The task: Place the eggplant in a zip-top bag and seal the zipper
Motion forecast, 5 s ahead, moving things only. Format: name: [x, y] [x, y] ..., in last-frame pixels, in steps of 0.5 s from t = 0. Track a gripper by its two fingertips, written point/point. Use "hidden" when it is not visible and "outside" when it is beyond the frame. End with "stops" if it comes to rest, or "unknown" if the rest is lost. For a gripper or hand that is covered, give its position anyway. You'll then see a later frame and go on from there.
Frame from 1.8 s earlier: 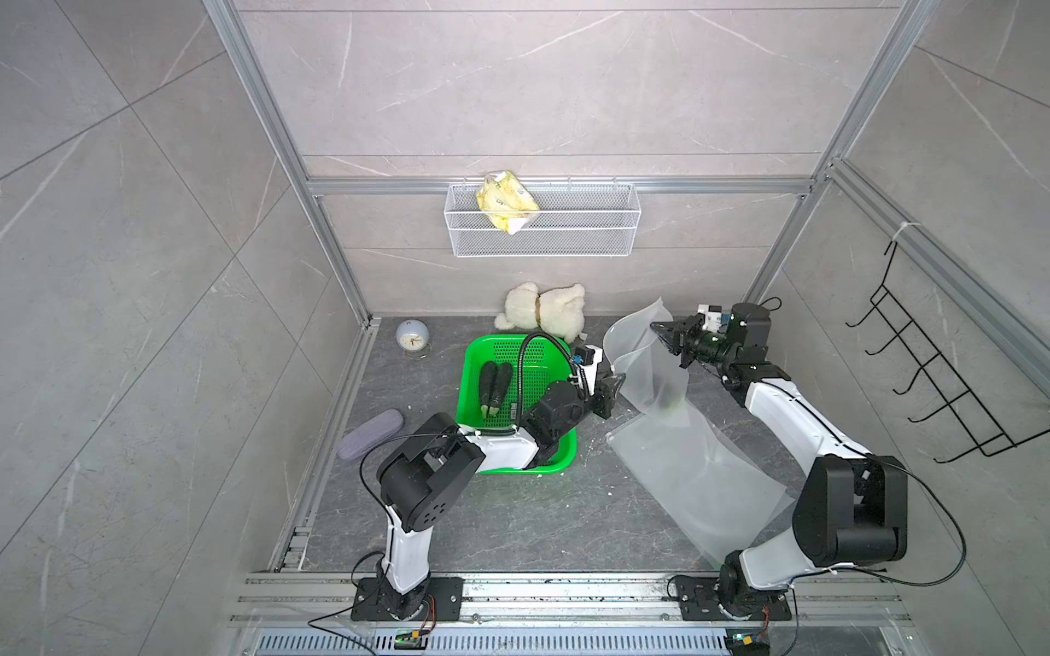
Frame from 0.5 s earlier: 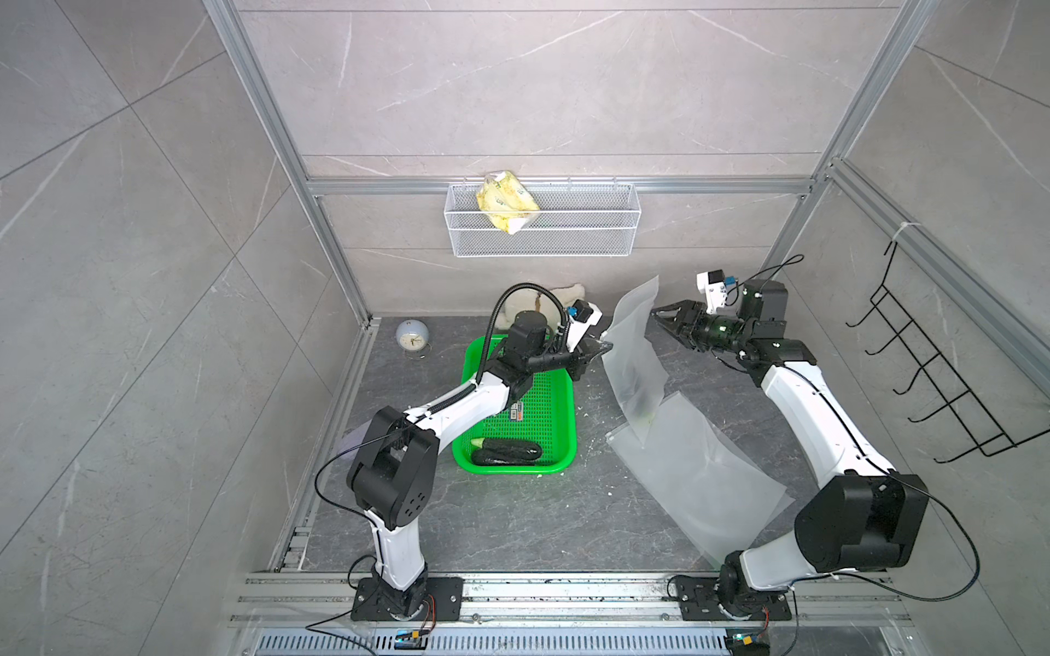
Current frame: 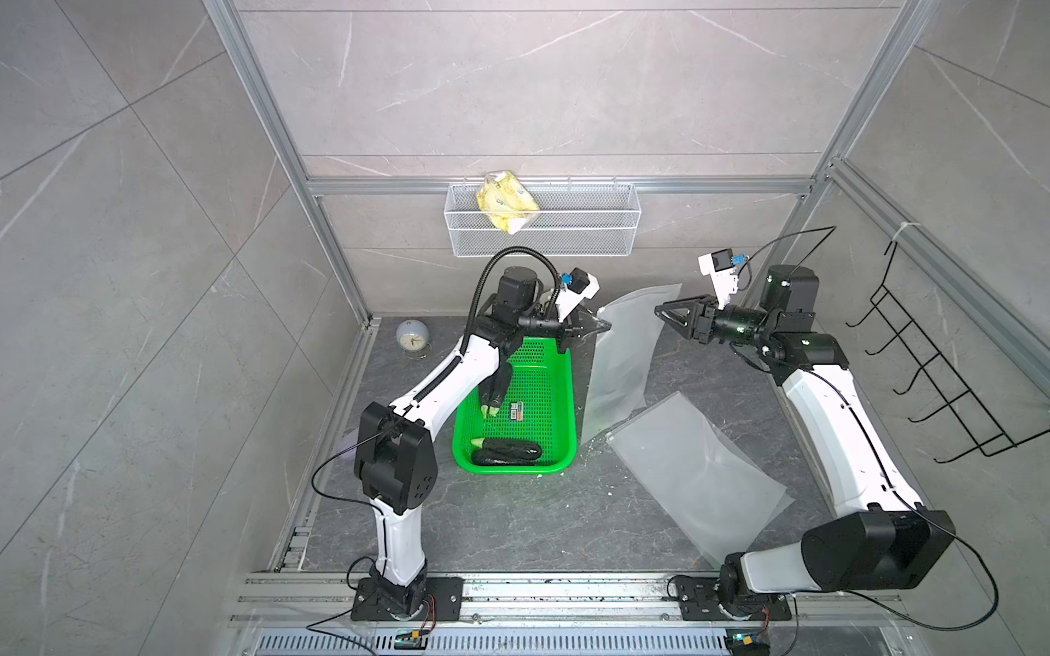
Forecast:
filled translucent zip-top bag: [623, 358] [610, 385] [605, 408] stops
robot's left gripper: [609, 326]/[609, 327] [613, 357]/[613, 358] [624, 376]/[624, 377] [622, 378]/[622, 379] [621, 379]/[621, 380] [619, 379]/[619, 380] [618, 380]/[618, 381] [617, 380]/[617, 381] [617, 376]/[617, 385] [616, 360]/[618, 378] [618, 367]/[618, 368]
robot's right gripper: [655, 310]/[663, 307] [648, 332]/[652, 317] [622, 358]/[622, 341] [622, 365]/[621, 351] [612, 370]/[611, 358] [612, 369]/[611, 363] stops

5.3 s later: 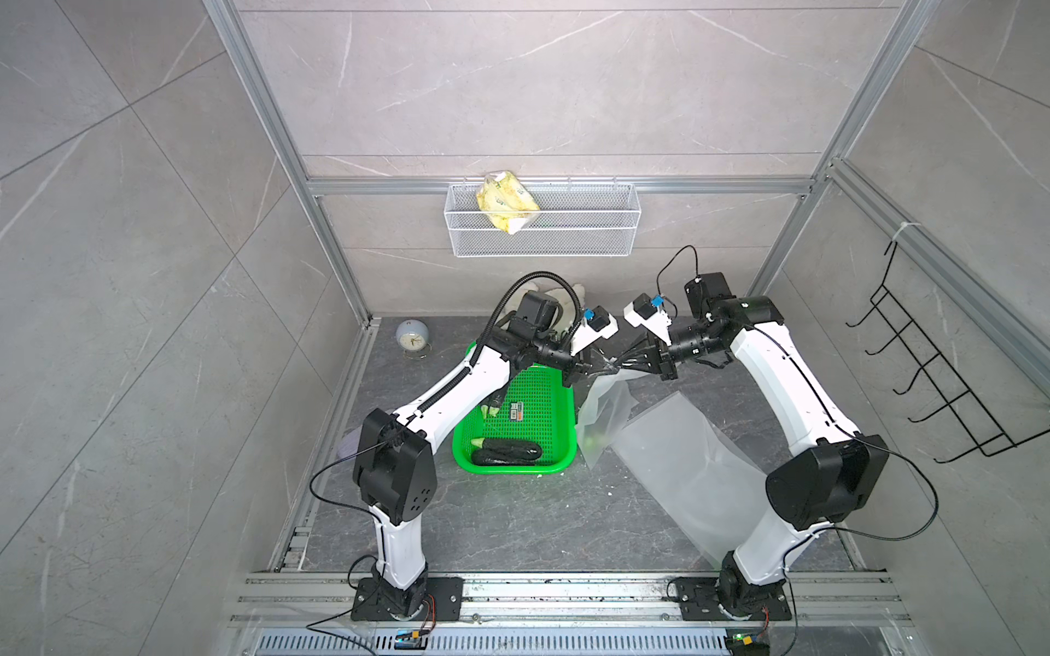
filled translucent zip-top bag: [605, 413] [604, 415] [607, 407] [611, 397] [614, 384] [614, 375] [613, 375] [612, 374] [616, 368] [626, 354] [633, 356]
robot's left gripper: [615, 369]/[616, 370] [611, 370]/[611, 371] [605, 363]/[605, 364] [597, 352]/[597, 352] [591, 334]/[591, 335] [582, 325]/[582, 325] [579, 324]/[579, 324] [575, 323]/[575, 324] [568, 313]/[569, 314] [603, 305]/[603, 305] [637, 289]/[638, 289]
robot's right gripper: [616, 364]/[616, 363] [615, 367]/[615, 366] [626, 365]/[626, 364] [646, 368]/[647, 367] [659, 366]/[660, 365] [670, 365]/[670, 364] [673, 366]/[674, 365] [675, 365]/[676, 364] [678, 368]/[686, 361] [679, 355]/[691, 347] [690, 348]/[704, 342]

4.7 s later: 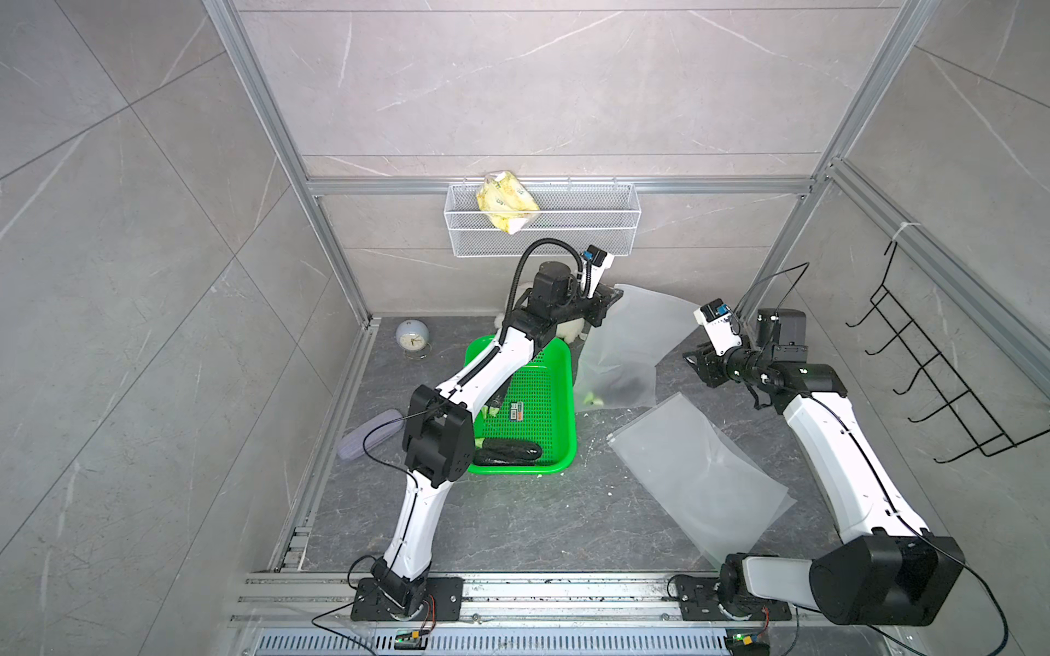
filled translucent zip-top bag: [630, 348] [635, 361] [640, 374] [637, 379] [626, 372] stops
robot's left gripper: [621, 292]/[622, 292] [634, 306]/[635, 306] [636, 339]/[637, 339] [636, 357]/[656, 360] [614, 335]/[638, 338] [606, 337]/[629, 341] [575, 356]/[597, 356] [567, 356]/[588, 356] [562, 353]/[582, 352] stops
robot's right gripper: [684, 355]/[697, 349] [689, 347]/[703, 343] [683, 345]/[696, 342] [677, 346]/[690, 343] [673, 359]/[686, 358] [659, 385]/[673, 386] [624, 441]/[642, 442] [624, 429]/[644, 433] [622, 426]/[641, 430] [626, 430]/[639, 433] [634, 435]/[636, 435]

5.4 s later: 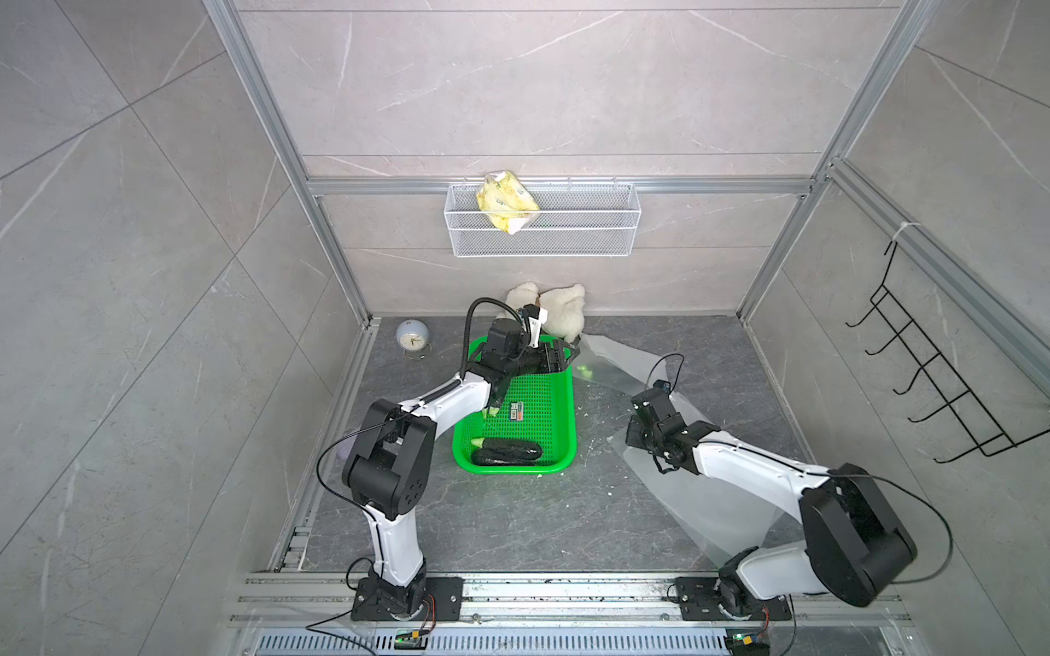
translucent zip-top bag: [702, 471] [709, 461] [688, 443] [660, 433] [637, 426] [637, 426] [639, 426] [641, 426] [643, 425] stops
robot's left gripper: [559, 352]/[578, 351] [568, 342]/[588, 341] [574, 350]/[592, 349] [585, 359]/[601, 358] [592, 365]/[604, 363] [601, 379]/[612, 377] [612, 378]/[620, 376] [611, 388]/[617, 387] [616, 398]/[617, 397] stops
robot's right gripper: [641, 429]/[641, 429] [671, 412]/[671, 412] [652, 400]/[652, 400] [598, 399]/[598, 399] [610, 400]/[610, 400] [614, 400]/[614, 400] [616, 399]/[616, 399] [618, 398]/[618, 398] [620, 399]/[620, 399] [633, 398]/[633, 398] [618, 387]/[628, 386]

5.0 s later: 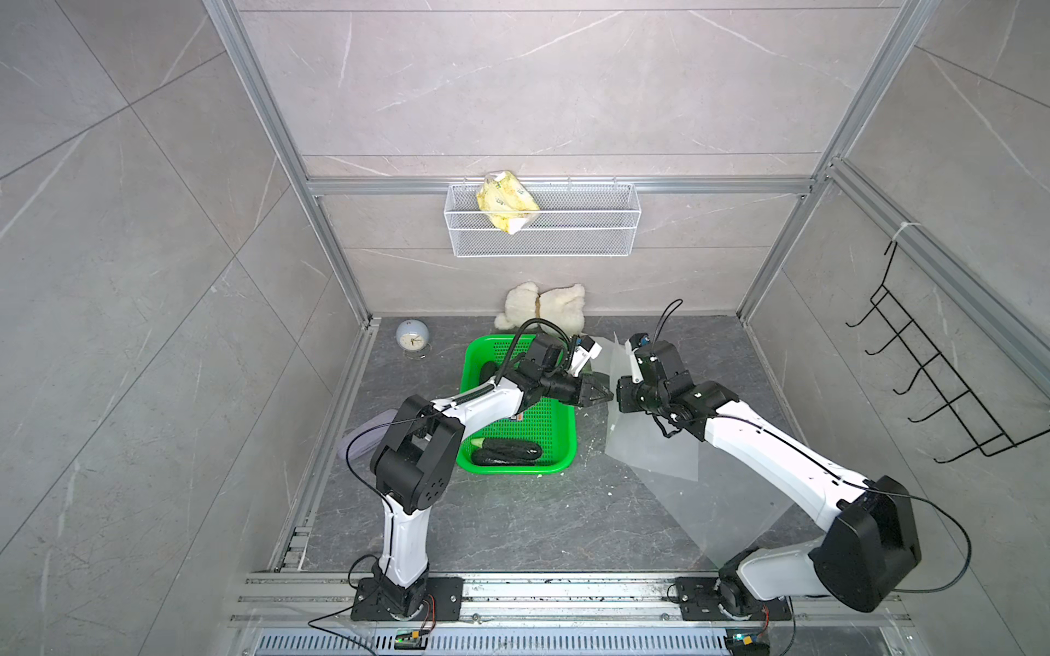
robot's left gripper: [613, 398]/[613, 398] [610, 397]/[610, 397] [605, 395]/[605, 396] [594, 399]/[594, 399] [591, 399]/[602, 399] [594, 394]/[611, 394] [597, 394]/[597, 394] [575, 382]/[575, 382] [575, 386]/[577, 386] [573, 395]/[589, 395] [530, 383]/[549, 382]
robot's right gripper: [618, 387]/[628, 386] [612, 382]/[624, 381] [619, 392]/[632, 391] [632, 391]/[632, 391] [627, 392]/[627, 392] [612, 390]/[612, 390] [612, 394]/[612, 394] [623, 387]/[623, 387] [619, 388]/[619, 388] [614, 396]/[614, 396] [611, 399]/[611, 399]

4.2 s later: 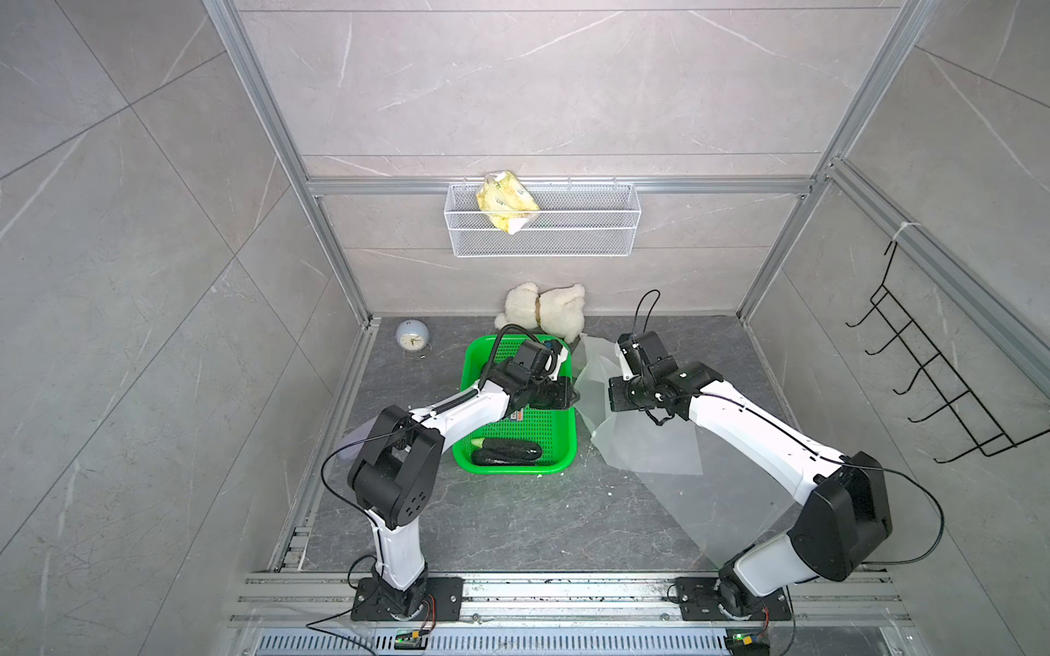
dark purple eggplant: [500, 387] [500, 387] [500, 387] [501, 388] [502, 389] [512, 386] [540, 371] [569, 360] [586, 359] stops
robot's left gripper: [573, 397]/[579, 397] [560, 395]/[577, 393] [513, 373]/[535, 374] [496, 377]/[520, 380] [502, 385]/[522, 387] [509, 385]/[522, 386] [531, 356]/[543, 354] [576, 352]/[588, 352] [585, 352]/[597, 352] stops

